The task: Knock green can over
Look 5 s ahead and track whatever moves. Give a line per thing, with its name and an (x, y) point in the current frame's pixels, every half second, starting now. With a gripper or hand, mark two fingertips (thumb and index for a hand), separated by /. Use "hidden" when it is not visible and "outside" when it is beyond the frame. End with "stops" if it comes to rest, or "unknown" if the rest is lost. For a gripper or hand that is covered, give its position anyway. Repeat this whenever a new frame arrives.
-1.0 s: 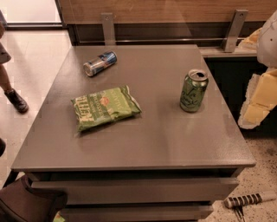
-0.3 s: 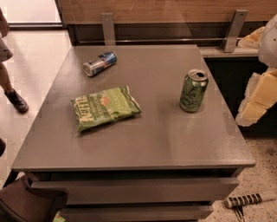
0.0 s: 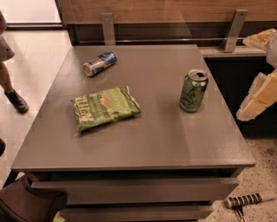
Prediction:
green soda can: (193, 91) (193, 91) (193, 91) (193, 91) (193, 91) (193, 91) (193, 91) (192, 90) (191, 89) (194, 84) (197, 81)
robot gripper: (239, 117)/(244, 41) (231, 113)/(241, 44) (221, 113)/(235, 54) (212, 112)/(226, 60) (204, 111)/(218, 66) (195, 106)/(209, 71) (187, 95)/(198, 73) (186, 93)/(197, 74) (185, 91)/(196, 75) (186, 87)/(196, 69) (186, 85)/(194, 66)
human hand: (5, 27)/(1, 33) (13, 27)/(9, 33) outside outside outside outside outside outside (14, 26)/(11, 31) outside outside

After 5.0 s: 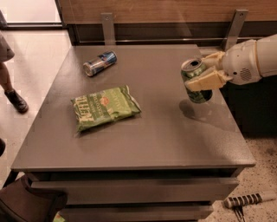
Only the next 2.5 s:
green soda can: (197, 81) (202, 85) (205, 92) (205, 99) (201, 102) (201, 102)
robot gripper: (186, 85)/(194, 66) (191, 90)/(197, 71) (192, 99)/(197, 79) (190, 107)/(195, 87) (187, 111)/(192, 90) (187, 111)/(191, 90)

